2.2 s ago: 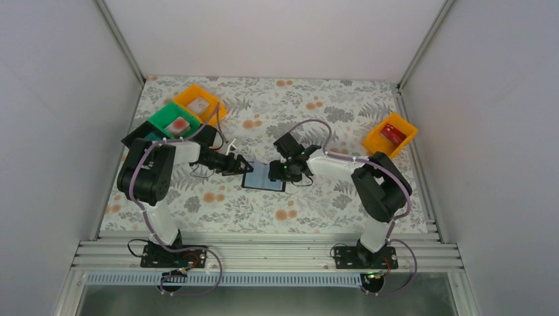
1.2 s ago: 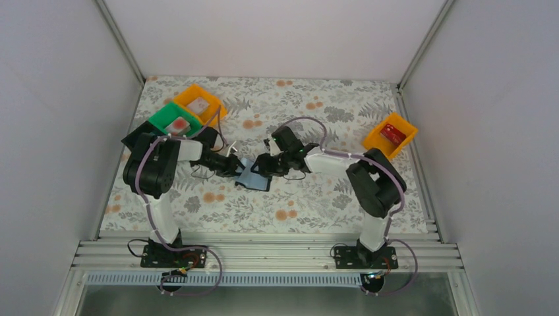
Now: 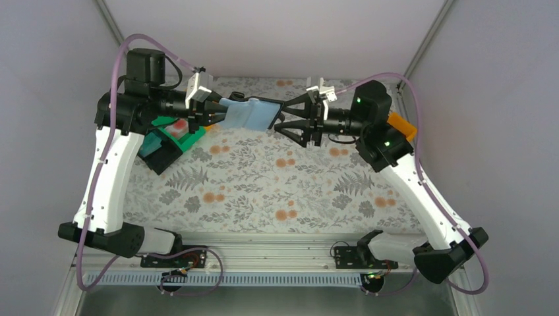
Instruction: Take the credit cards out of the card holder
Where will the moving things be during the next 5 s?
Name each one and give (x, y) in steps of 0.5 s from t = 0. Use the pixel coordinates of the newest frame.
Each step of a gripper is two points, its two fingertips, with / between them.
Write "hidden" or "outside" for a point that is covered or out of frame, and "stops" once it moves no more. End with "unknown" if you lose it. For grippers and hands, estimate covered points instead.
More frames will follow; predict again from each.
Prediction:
black card holder with blue sleeves: (251, 114) (249, 124) (248, 130) (245, 124) (245, 123) (248, 130) (252, 131) (254, 126) (250, 128) (248, 122) (246, 121)
red and white card with dark stripe: hidden hidden hidden (241, 123) (242, 127) (244, 134) (246, 134) (246, 129) (242, 130) (239, 124) (237, 125)
robot's left gripper: (239, 110)/(239, 112) (238, 118)/(237, 120) (236, 125)/(235, 127) (241, 120)/(241, 122) (239, 112)/(239, 114) (234, 105)/(235, 133) (230, 115)/(230, 152) (240, 113)/(241, 143) (243, 135)/(243, 137) (239, 123)/(239, 125) (239, 129)/(239, 131)
robot's right gripper: (274, 127)/(278, 107) (272, 130)/(274, 114) (273, 132)/(276, 113) (249, 142)/(250, 121) (243, 116)/(245, 113) (251, 128)/(251, 127) (260, 126)/(261, 125) (258, 129)/(259, 128) (255, 132)/(257, 127) (284, 119)/(289, 108) (251, 135)/(253, 129)

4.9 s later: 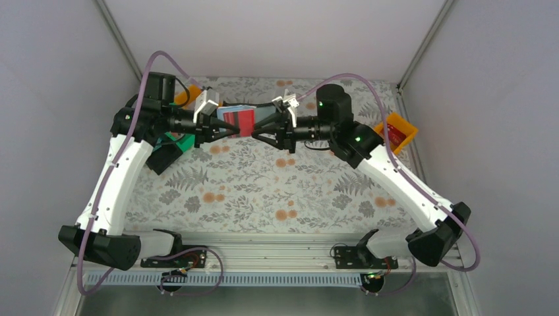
red and white card with dark stripe: (238, 123) (237, 128) (236, 132) (236, 135) (236, 134) (239, 134) (238, 134) (237, 133) (237, 133) (243, 131) (266, 119)
robot's left gripper: (239, 127)/(239, 129) (238, 134)/(238, 136) (238, 137)/(237, 139) (237, 138)/(236, 140) (237, 135)/(237, 137) (237, 136)/(237, 138) (237, 136)/(236, 138) (235, 137)/(235, 139) (235, 136)/(234, 138) (235, 136)/(234, 138) (232, 133)/(232, 135)
robot's right gripper: (252, 134)/(253, 128) (250, 134)/(250, 132) (252, 137)/(252, 137) (252, 142)/(251, 133) (247, 138)/(247, 138) (251, 139)/(251, 138) (255, 138)/(255, 135) (252, 136)/(252, 135) (249, 136)/(249, 136) (255, 134)/(255, 134) (272, 129)/(272, 128)

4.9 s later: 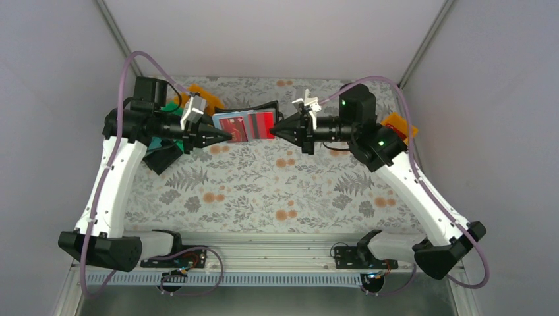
black card holder with blue sleeves: (245, 123) (234, 109) (235, 112) (248, 132) (262, 152) (271, 178) stops
red and white card with dark stripe: (259, 126) (313, 72) (335, 53) (321, 58) (308, 62) (301, 71) (286, 89) (250, 123) (245, 124) (241, 103) (242, 97)
dark red card with gold print: (233, 129) (225, 115) (227, 117) (240, 135) (253, 153) (264, 175) stops
robot's left gripper: (232, 133)/(232, 135) (220, 118)/(221, 119) (216, 114)/(216, 115) (216, 113)/(217, 114) (241, 159)/(242, 160) (261, 180)/(261, 180) (248, 161)/(258, 167) (233, 98)/(238, 134) (242, 122)/(242, 125) (228, 105)/(228, 105) (231, 103)/(231, 103)
robot's right gripper: (270, 129)/(270, 129) (310, 89)/(311, 89) (337, 67)/(338, 67) (332, 77)/(332, 76) (314, 69)/(315, 69) (307, 77)/(307, 77) (288, 92)/(289, 91) (259, 127)/(259, 126) (253, 132)/(253, 132) (259, 142)/(270, 109) (248, 113)/(250, 101)

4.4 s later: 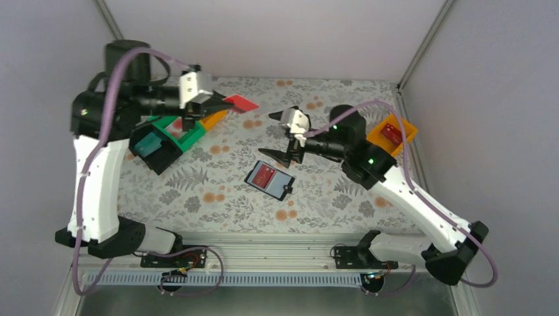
red and white card with dark stripe: (241, 104) (242, 98) (243, 92) (233, 114) (229, 115) (200, 113) (185, 119) (181, 126) stops
robot's left gripper: (234, 104)/(234, 104) (231, 104)/(231, 104) (224, 88)/(227, 120) (222, 109)/(225, 129) (226, 125)/(226, 125) (183, 109)/(183, 109) (167, 107)/(167, 107) (171, 114)/(171, 114) (172, 121)/(172, 121) (172, 122)/(172, 122) (171, 116)/(176, 124)
robot's right gripper: (259, 149)/(269, 115) (252, 120)/(256, 95) (250, 102)/(250, 101) (240, 123)/(240, 123) (232, 129)/(234, 121) (268, 123)/(289, 94) (275, 128)/(296, 99) (276, 128)/(297, 99) (276, 130)/(295, 100) stops

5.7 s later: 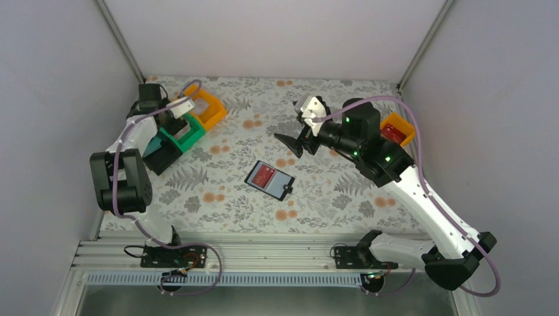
black card holder with blue sleeves: (269, 180) (269, 180) (269, 180) (269, 179) (268, 174) (267, 161) (268, 144) (265, 149) (262, 153) stops
dark red card with gold print: (263, 176) (263, 176) (263, 176) (263, 176) (261, 173) (259, 162) (259, 145) (257, 150) (255, 155) stops
robot's left gripper: (173, 107)/(185, 121) (214, 115)/(227, 128) (240, 162)/(249, 165) (243, 178)/(254, 176) (251, 179)/(258, 178) (255, 179)/(256, 179) (256, 153)/(256, 154) (253, 160)/(253, 162) (253, 160)/(252, 167) (252, 165)/(251, 166) (250, 164)/(250, 166)
robot's right gripper: (275, 134)/(294, 103) (263, 147)/(279, 142) (265, 172)/(274, 175) (263, 177)/(271, 180) (261, 172)/(265, 174) (262, 165)/(267, 166) (268, 141)/(271, 138) (261, 144)/(262, 142) (260, 148)/(260, 148) (262, 153)/(262, 151) (263, 156)/(263, 154)

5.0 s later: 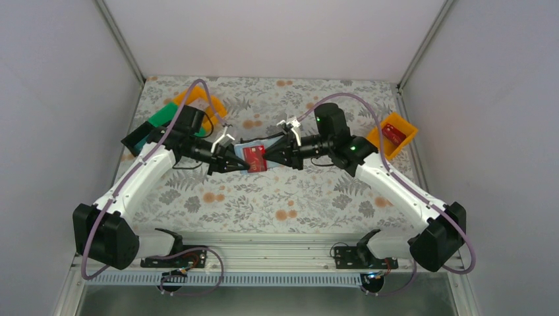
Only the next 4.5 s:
black card holder with blue sleeves: (260, 155) (259, 154) (262, 154) (262, 154) (259, 151) (256, 146) (254, 141) stops
dark red card with gold print: (255, 159) (253, 157) (258, 158) (264, 156) (281, 143) (329, 125) (379, 120) (390, 128) (390, 131) (391, 132)
robot's left gripper: (250, 164)/(250, 166) (249, 163)/(249, 165) (250, 163)/(249, 166) (249, 164)/(249, 165) (246, 160)/(246, 161) (242, 156)/(241, 157) (240, 152)/(241, 153) stops
robot's right gripper: (263, 156)/(264, 154) (260, 155)/(260, 154) (264, 155)/(265, 155) (269, 155)/(269, 155) (285, 145)/(285, 144) (324, 118)/(324, 118) (383, 122)/(383, 123) (401, 125)/(401, 125) stops

